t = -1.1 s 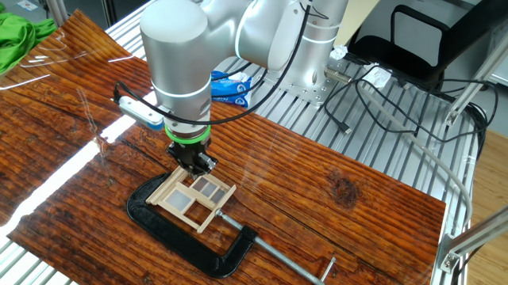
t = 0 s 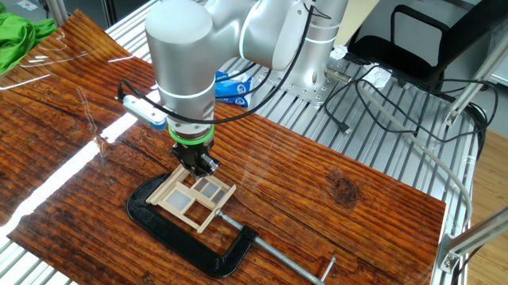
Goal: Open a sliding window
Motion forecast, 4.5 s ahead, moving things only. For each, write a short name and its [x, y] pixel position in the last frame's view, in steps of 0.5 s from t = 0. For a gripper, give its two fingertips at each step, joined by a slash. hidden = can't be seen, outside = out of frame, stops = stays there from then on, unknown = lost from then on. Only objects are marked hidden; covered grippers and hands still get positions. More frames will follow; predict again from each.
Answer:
gripper: [198, 177]/[198, 177] [200, 178]/[200, 178] [202, 179]/[202, 179] [204, 180]/[204, 180] [205, 181]/[205, 181] [206, 180]/[206, 180] [206, 180]/[206, 180] [206, 176]/[206, 176] [198, 169]/[198, 169] [189, 169]/[189, 169]

